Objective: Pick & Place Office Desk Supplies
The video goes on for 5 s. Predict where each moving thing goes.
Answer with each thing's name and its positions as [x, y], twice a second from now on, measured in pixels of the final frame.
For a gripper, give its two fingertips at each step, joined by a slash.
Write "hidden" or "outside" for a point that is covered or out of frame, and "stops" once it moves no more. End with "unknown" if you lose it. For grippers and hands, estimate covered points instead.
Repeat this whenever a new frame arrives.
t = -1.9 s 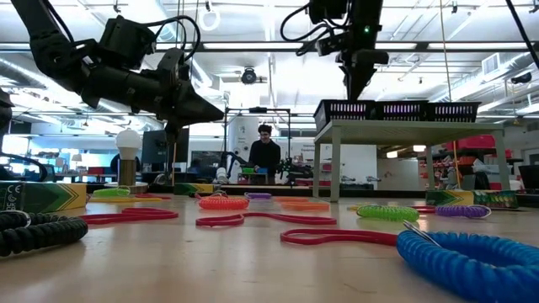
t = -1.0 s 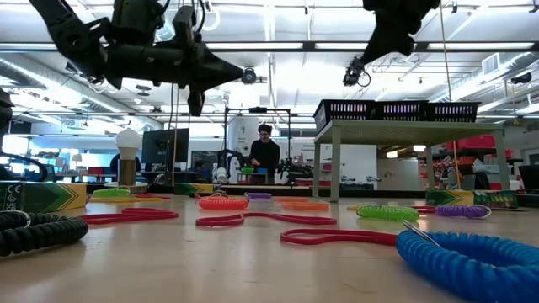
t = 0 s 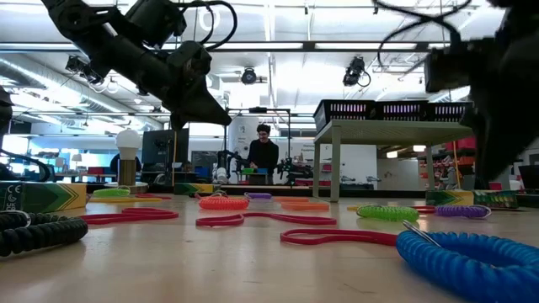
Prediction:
purple coil keychain: [461, 211] [458, 211] [447, 204] [394, 119] [366, 44] [390, 49] [430, 87] [429, 100] [429, 107] hidden hidden
robot's left gripper: [230, 122]/[230, 122] [229, 123]/[229, 122] [229, 123]/[230, 122] [232, 117]/[233, 117] [234, 115]/[234, 115] [234, 115]/[234, 114] [234, 115]/[234, 114] [235, 113]/[235, 113] [235, 113]/[235, 113] [240, 103]/[241, 102] [252, 66]/[253, 65]
robot's right gripper: [490, 188]/[483, 189] [471, 218]/[459, 213] [461, 212]/[460, 212] [393, 84]/[393, 85] [358, 15]/[358, 15] [397, 20]/[397, 20] [424, 80]/[424, 80] [422, 90]/[422, 90] [425, 99]/[425, 99] [421, 94]/[430, 93] [386, 46]/[387, 47]

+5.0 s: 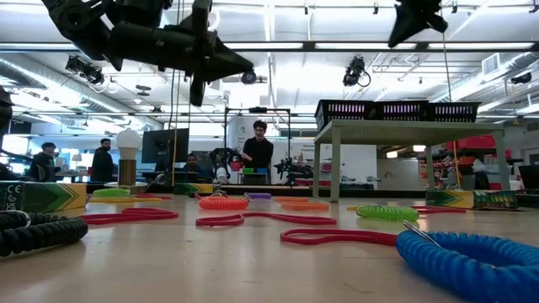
robot's left gripper: [252, 66]/[253, 65] [253, 44]/[253, 44] [254, 58]/[254, 58] [249, 74]/[249, 74] [248, 76]/[248, 76] [248, 76]/[248, 75] [249, 74]/[249, 74] [237, 100]/[237, 100] [220, 143]/[222, 139] [260, 179]/[264, 177] [251, 201]/[258, 199]
robot's right gripper: [386, 46]/[387, 47] [351, 34]/[351, 35] [346, 24]/[346, 24] [308, 68]/[308, 69] [318, 102]/[318, 102] [321, 86]/[321, 87] [344, 57]/[344, 57] [443, 109]/[442, 115] [451, 143]/[445, 146] [443, 164]/[436, 166] [435, 159]/[428, 161]

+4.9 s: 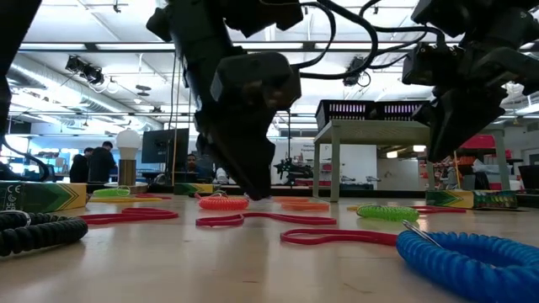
red rubber band: [264, 219] [266, 215] [244, 163] [234, 132] [244, 123] [256, 105] [267, 86] [291, 60] [364, 64] [404, 88] hidden
robot's left gripper: [255, 200]/[262, 197] [255, 216]/[259, 216] [238, 157]/[238, 157] [227, 118]/[227, 118] [254, 87]/[254, 87] [259, 82]/[259, 82] [259, 80]/[259, 80] [258, 77]/[259, 68] stops
robot's right gripper: [437, 161]/[431, 163] [426, 153]/[420, 155] [419, 149]/[413, 152] [396, 134]/[394, 141] [355, 67]/[360, 82] [295, 78]/[307, 85] [265, 90]/[269, 92] [300, 59]/[300, 59] [365, 51]/[365, 51] [384, 92]/[385, 92] [376, 99]/[387, 100]

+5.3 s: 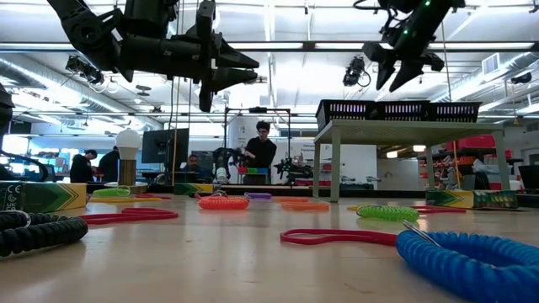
yellow and green crayon box: [40, 197] [40, 197] [40, 197] [40, 197] [40, 198] [103, 182] [166, 166] [196, 167] [203, 178] [210, 190] [216, 194]
orange coil keychain: [223, 203] [223, 203] [223, 203] [223, 203] [223, 203] [223, 203] [223, 203] [227, 203] [234, 204] [241, 204] [244, 205]
robot's left gripper: [257, 75]/[259, 65] [254, 74]/[255, 67] [191, 86]/[191, 85] [87, 149]/[86, 140] [76, 193]/[62, 186] [69, 188]/[68, 187] [155, 125]/[155, 124] [200, 108]/[200, 107] [200, 142]/[208, 132] [189, 175]/[199, 168] [197, 192]/[204, 187]
robot's right gripper: [377, 89]/[389, 91] [379, 71]/[380, 72] [364, 46]/[364, 46] [364, 56]/[364, 57] [363, 55]/[363, 56] [363, 55]/[363, 56] [363, 55]/[363, 56] [362, 72]/[363, 75] [350, 72]/[352, 80] [345, 64]/[346, 72] [343, 62]/[345, 70]

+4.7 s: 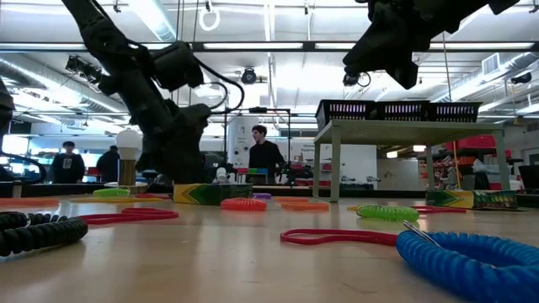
yellow and green crayon box: [213, 194] [217, 194] [252, 161] [264, 143] [275, 131] [275, 115] [283, 58] [280, 42] [279, 35] [278, 32] [269, 58]
robot's left gripper: [193, 188]/[203, 181] [202, 184]/[203, 183] [242, 137]/[242, 137] [251, 116]/[251, 116] [258, 107]/[258, 107] [262, 73]/[263, 65] [248, 45]/[248, 28] [250, 39]/[248, 18] [257, 50]/[256, 20] [269, 36]/[267, 18] [260, 52]/[259, 39]
robot's right gripper: [345, 64]/[346, 72] [343, 62]/[345, 70] [341, 61]/[346, 78] [288, 98]/[301, 127] [272, 101]/[280, 124] [276, 89]/[279, 103] [288, 36]/[290, 50] [289, 22]/[290, 36] [288, 15]/[289, 29] [288, 14]/[289, 28] [315, 21]/[320, 47]

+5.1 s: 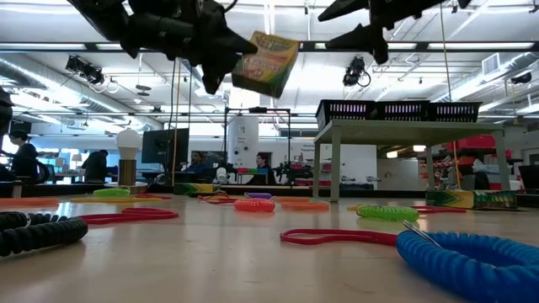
yellow and green crayon box: [266, 65] [270, 70] [270, 70] [303, 56] [334, 87] [335, 98] [336, 103] stops
robot's right gripper: [320, 22]/[326, 47] [288, 20]/[291, 47] [280, 48]/[281, 62] [310, 39]/[311, 45] [335, 76]/[336, 78] [337, 100]/[337, 100] [336, 100]/[335, 100] [336, 101]/[336, 101] [336, 102]/[335, 102] [333, 101]/[332, 100] [329, 74]/[330, 72]

